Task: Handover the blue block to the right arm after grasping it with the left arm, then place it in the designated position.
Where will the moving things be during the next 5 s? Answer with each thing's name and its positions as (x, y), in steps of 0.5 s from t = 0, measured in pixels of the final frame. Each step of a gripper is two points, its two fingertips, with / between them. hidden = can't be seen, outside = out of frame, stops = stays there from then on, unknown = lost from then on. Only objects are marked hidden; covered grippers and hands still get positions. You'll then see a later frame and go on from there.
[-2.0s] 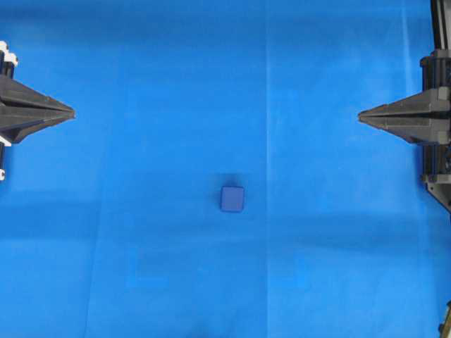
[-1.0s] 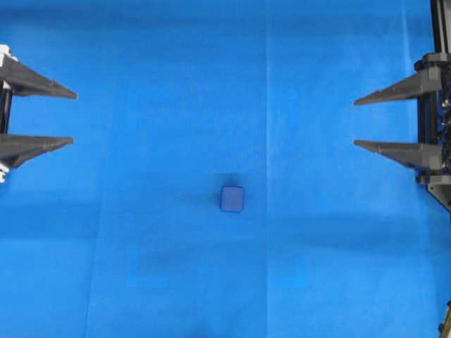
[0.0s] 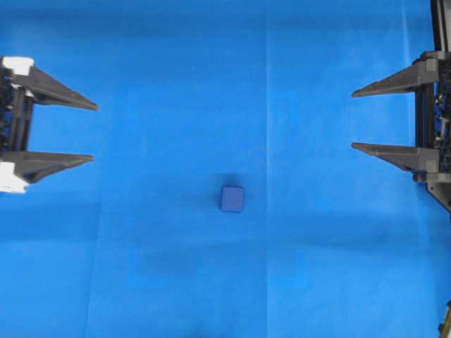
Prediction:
robot's left gripper: (98, 100)/(88, 164) (177, 116)/(170, 178) (250, 134)/(244, 197) (261, 139)/(256, 200) (246, 156)/(244, 211) (236, 164)/(234, 218) (239, 164)/(237, 218) (239, 164)/(237, 219) (239, 166)/(237, 219) (239, 179)/(237, 228) (239, 185)/(237, 230)
robot's right gripper: (360, 152)/(356, 88) (357, 153)/(353, 89) (355, 154)/(351, 90) (355, 154)/(351, 90) (355, 154)/(351, 90) (354, 155)/(350, 91) (354, 155)/(350, 92) (353, 155)/(349, 92) (352, 155)/(349, 92) (348, 157)/(344, 95) (346, 158)/(343, 96)

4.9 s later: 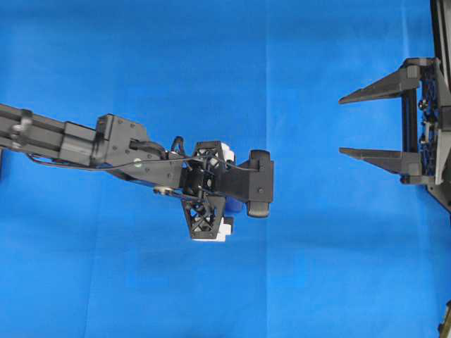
blue block: (233, 199) (233, 199) (233, 199) (232, 198) (225, 188) (216, 180) (212, 177) stops
robot's left gripper: (238, 184)/(237, 230) (239, 187)/(237, 228) (238, 195)/(237, 220) (235, 194)/(235, 220) (237, 185)/(236, 214) (227, 173)/(225, 205) stops

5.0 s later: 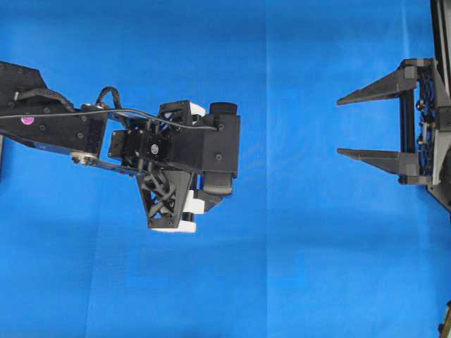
blue block: (212, 177) (202, 167) (191, 156) (185, 149) (185, 148) stops
robot's left gripper: (226, 172)/(224, 205) (220, 165)/(217, 198) (199, 140)/(195, 175) (197, 137)/(193, 172) (197, 136)/(194, 170) stops
robot's right gripper: (344, 158)/(340, 96) (344, 158)/(340, 96) (344, 157)/(340, 95) (344, 157)/(340, 95) (344, 159)/(341, 94) (339, 168)/(338, 109) (336, 169)/(339, 136) (336, 170)/(340, 138) (336, 170)/(340, 138) (336, 170)/(341, 137) (329, 169)/(332, 136)

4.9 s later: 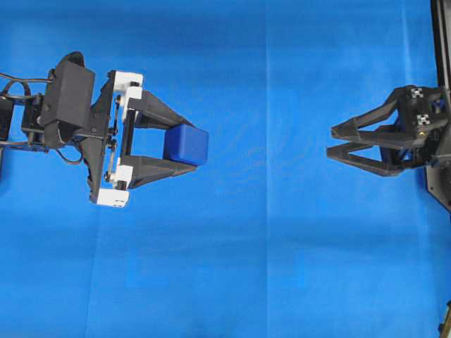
blue block: (185, 145) (185, 145) (185, 145) (185, 145) (186, 143) (186, 142) (186, 141) (201, 139) (243, 135) (271, 132) (274, 129)
robot's left gripper: (198, 133)/(195, 167) (198, 133)/(194, 167) (198, 133)/(195, 167) (197, 132)/(194, 167) (197, 131)/(194, 166) (197, 131)/(194, 165) (199, 117)/(193, 179) (198, 116)/(193, 178) (194, 115)/(189, 177) stops
robot's right gripper: (334, 169)/(339, 136) (289, 169)/(284, 136) (224, 170)/(208, 137) (189, 168)/(167, 136) (187, 159)/(173, 141) (187, 154)/(174, 137) (187, 153)/(174, 135) (192, 154)/(179, 136) (248, 148)/(239, 130) (269, 146)/(261, 124) (270, 150)/(265, 115)

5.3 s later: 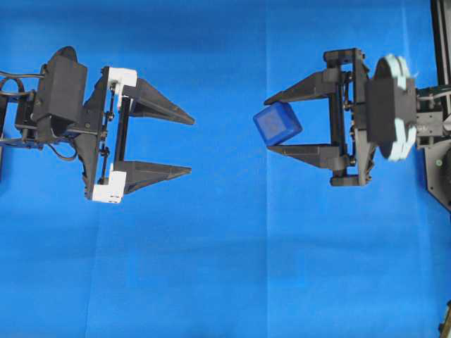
blue block: (278, 123) (279, 123) (280, 122) (282, 123) (287, 126) (292, 130) (302, 137) (302, 137) (302, 137) (276, 165) (251, 192)
robot's right gripper: (272, 145)/(271, 110) (275, 143)/(274, 108) (275, 143)/(274, 108) (275, 143)/(274, 108) (275, 143)/(274, 108) (283, 149)/(284, 116) (295, 156)/(297, 124) (295, 156)/(297, 124) (295, 157)/(296, 125) (272, 187)/(270, 158) (246, 213)/(243, 186)

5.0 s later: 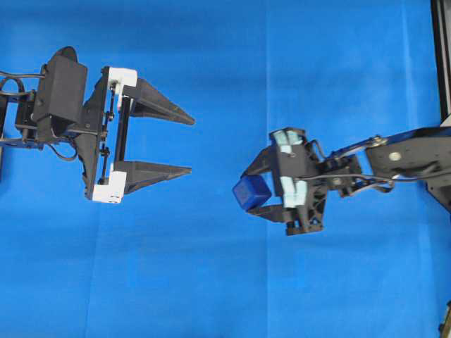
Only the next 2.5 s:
blue block: (252, 192) (242, 194) (233, 195) (229, 196) (245, 199) (249, 199)
robot's right gripper: (247, 213)/(244, 186) (230, 218)/(228, 193) (224, 216)/(223, 191) (223, 220)/(222, 187) (223, 222)/(222, 180) (241, 207)/(241, 159)

